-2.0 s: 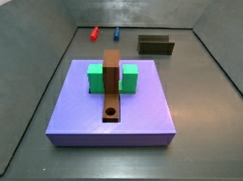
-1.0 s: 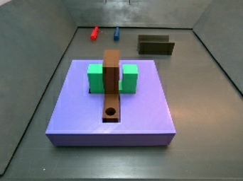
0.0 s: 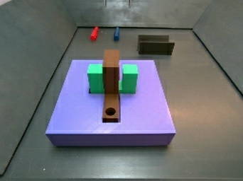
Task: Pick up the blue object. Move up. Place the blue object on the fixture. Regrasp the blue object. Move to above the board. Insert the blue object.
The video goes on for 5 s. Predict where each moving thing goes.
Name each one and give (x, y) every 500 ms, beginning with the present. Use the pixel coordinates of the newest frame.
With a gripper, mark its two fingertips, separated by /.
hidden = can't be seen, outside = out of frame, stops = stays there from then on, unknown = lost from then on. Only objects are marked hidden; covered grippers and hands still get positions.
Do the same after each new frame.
blue peg: (117, 34) (117, 34) (117, 34) (117, 34) (117, 34) (117, 34) (117, 34) (119, 33) (119, 33) (117, 30) (117, 24)
gripper: (129, 6)/(106, 6) (129, 9)/(106, 8) (128, 11)/(105, 11) (129, 19)/(108, 19) (129, 28)/(108, 28) (129, 34)/(110, 33) (126, 38)/(114, 38) (124, 38)/(115, 37) (123, 39)/(114, 38) (121, 38)/(112, 38) (121, 27)/(112, 26)

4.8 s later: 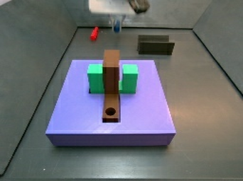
blue peg: (117, 26) (118, 22) (130, 8) (136, 4) (142, 7) (149, 21) (155, 33) (158, 38) stops
gripper: (121, 31)/(112, 31) (122, 26)/(113, 25) (135, 8)/(125, 7) outside (149, 1)/(136, 0) (155, 19)/(144, 18) (163, 31)/(152, 31) (164, 37)/(153, 37) (172, 37)/(148, 37) (177, 26)/(150, 25) (177, 24)/(150, 25)

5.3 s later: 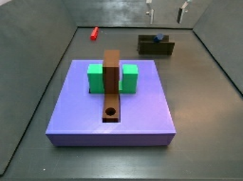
gripper: (179, 21)/(152, 23) (182, 19)/(155, 22) (183, 21)/(157, 22) (177, 23)/(151, 24) (175, 30)/(150, 30) (173, 37)/(149, 36) (171, 40)/(148, 40) (167, 40)/(152, 40) (165, 39)/(155, 39) stops

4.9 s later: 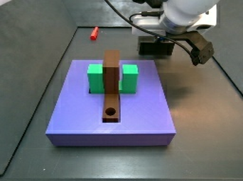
blue peg: (160, 39) hidden hidden hidden hidden hidden (119, 0) (120, 17) (117, 42) (112, 69) (109, 90)
gripper: (165, 40)/(154, 40) (172, 9)/(160, 9) outside outside outside outside outside outside (130, 47)/(101, 45) (121, 75)/(97, 74) (119, 88)/(96, 86)

